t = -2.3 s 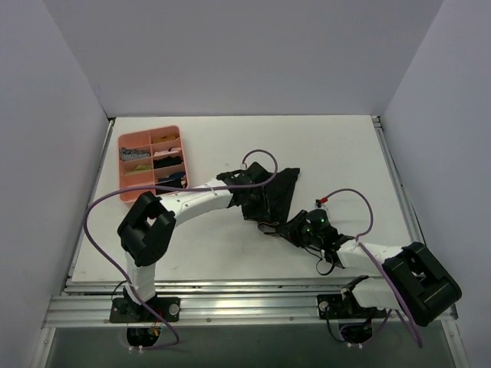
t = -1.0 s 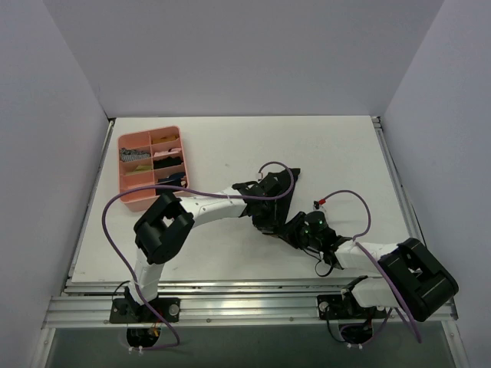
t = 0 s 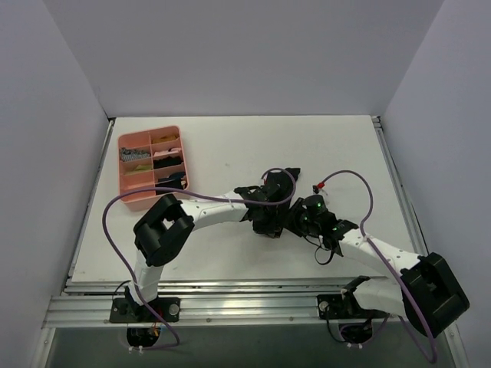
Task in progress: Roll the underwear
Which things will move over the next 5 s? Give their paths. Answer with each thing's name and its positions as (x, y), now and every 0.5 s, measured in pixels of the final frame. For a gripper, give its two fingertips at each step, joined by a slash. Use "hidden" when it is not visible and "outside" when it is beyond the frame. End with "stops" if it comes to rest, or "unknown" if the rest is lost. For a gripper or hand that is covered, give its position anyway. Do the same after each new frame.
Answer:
black pinstriped underwear: (275, 200) (275, 200) (275, 200) (276, 200) (278, 201) (280, 201) (280, 202) (278, 208) (274, 215) stops
robot's left gripper: (273, 236)/(274, 236) (272, 234)/(275, 234) (271, 238)/(273, 238) (271, 237)/(273, 237) (272, 237)/(273, 237) (273, 223)/(274, 222) (277, 228)/(277, 228) (274, 236)/(274, 236) (267, 243)/(267, 243) stops
robot's right gripper: (277, 221)/(281, 223) (277, 222)/(280, 224) (278, 222)/(278, 222) (281, 228)/(281, 228) (282, 232)/(282, 232) (281, 232)/(281, 232) (280, 232)/(281, 233) (290, 201)/(294, 204) (291, 193)/(294, 195) (287, 195)/(290, 196) (283, 198)/(283, 198)

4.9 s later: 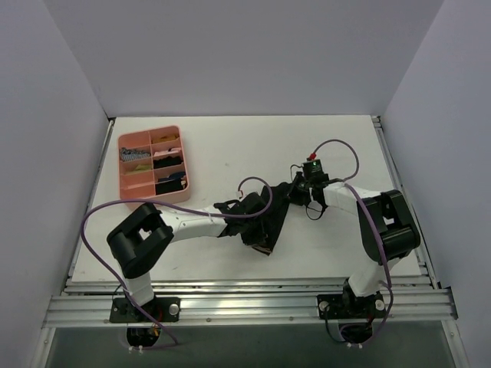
robot's left gripper: (266, 244)/(266, 244) (266, 244)/(266, 244) (266, 244)/(266, 244) (267, 244)/(267, 244) (267, 244)/(267, 244) (268, 246)/(268, 246) (270, 247)/(270, 247) (268, 247)/(272, 247) (268, 247)/(275, 247) (257, 226)/(267, 224) (240, 233)/(250, 230)
robot's right gripper: (283, 198)/(284, 199) (286, 192)/(286, 192) (294, 190)/(294, 190) (296, 196)/(297, 197) (285, 173)/(288, 174) (275, 196)/(277, 196) (271, 188)/(273, 189) (282, 181)/(284, 182) (287, 198)/(289, 199) (292, 192)/(294, 193) (267, 228)/(270, 229)

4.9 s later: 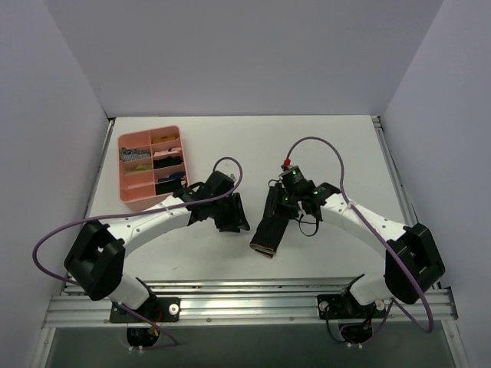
robot's left gripper: (240, 230)/(249, 227) (239, 241)/(249, 238) (244, 245)/(255, 242) (246, 247)/(257, 244) (239, 254)/(251, 250) (244, 248)/(257, 243) (254, 250)/(265, 246) (260, 252)/(262, 251) (257, 254)/(257, 254) (253, 251)/(254, 251) (248, 248)/(248, 248)
robot's right gripper: (267, 214)/(270, 214) (264, 249)/(267, 249) (264, 240)/(271, 242) (269, 251)/(278, 254) (269, 253)/(273, 254) (273, 257)/(273, 258) (273, 257)/(273, 258) (273, 257)/(274, 258) (268, 238)/(279, 238) (249, 264)/(260, 257) (248, 263)/(259, 255)

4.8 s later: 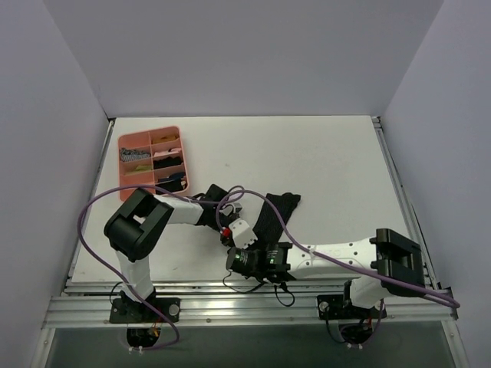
black pinstriped underwear: (269, 227) (265, 228) (263, 228) (263, 229) (260, 234) (254, 241) (252, 239) (249, 238) (248, 237) stops
robot's left gripper: (253, 250)/(253, 249) (246, 249)/(246, 249) (245, 250)/(245, 250) (244, 250)/(244, 250) (237, 255)/(243, 250) (226, 250)/(237, 242) (209, 259)/(221, 252) (216, 245)/(227, 238) (220, 246)/(229, 239) (221, 249)/(228, 244) (217, 245)/(227, 238)
robot's right gripper: (245, 264)/(256, 255) (248, 261)/(259, 252) (241, 263)/(253, 254) (245, 260)/(254, 254) (248, 264)/(249, 263) (238, 276)/(239, 275) (235, 269)/(236, 268) (233, 265)/(233, 264) (231, 263)/(232, 262) (230, 260)/(233, 259) (234, 256)/(234, 255)

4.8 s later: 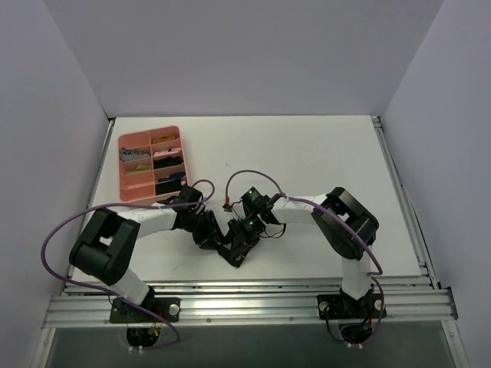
robot's left gripper: (221, 249)/(228, 243) (220, 243)/(229, 237) (217, 245)/(227, 240) (220, 245)/(225, 243) (221, 244)/(226, 241) (215, 252)/(225, 244) (214, 252)/(225, 241) (220, 246)/(226, 239) (223, 241)/(223, 241) stops
robot's right gripper: (233, 258)/(233, 258) (234, 254)/(234, 254) (234, 255)/(234, 255) (232, 253)/(234, 254) (233, 249)/(234, 248) (233, 250)/(234, 250) (232, 249)/(232, 250) (231, 249)/(231, 249) (230, 245)/(233, 246) (236, 245)/(237, 245) (236, 243)/(240, 242)

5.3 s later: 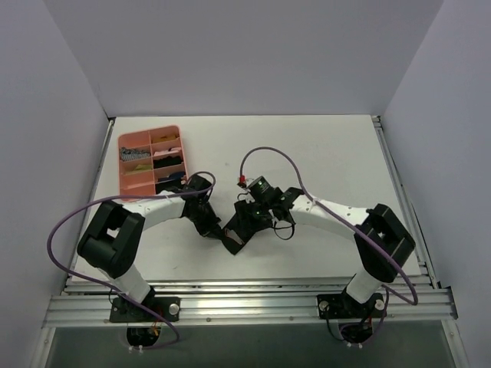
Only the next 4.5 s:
robot's left gripper: (223, 238)/(224, 237) (223, 238)/(224, 237) (224, 238)/(224, 238) (224, 238)/(225, 238) (225, 239)/(225, 239) (215, 237)/(224, 231) (206, 236)/(218, 228) (212, 242)/(225, 232) (222, 237)/(223, 237) (226, 238)/(226, 238)
robot's right gripper: (238, 235)/(247, 232) (226, 250)/(237, 240) (221, 254)/(230, 243) (221, 250)/(229, 240) (226, 244)/(230, 240) (227, 242)/(228, 241) (226, 242)/(227, 242) (226, 243)/(226, 243) (226, 243)/(228, 242) (233, 250)/(241, 243)

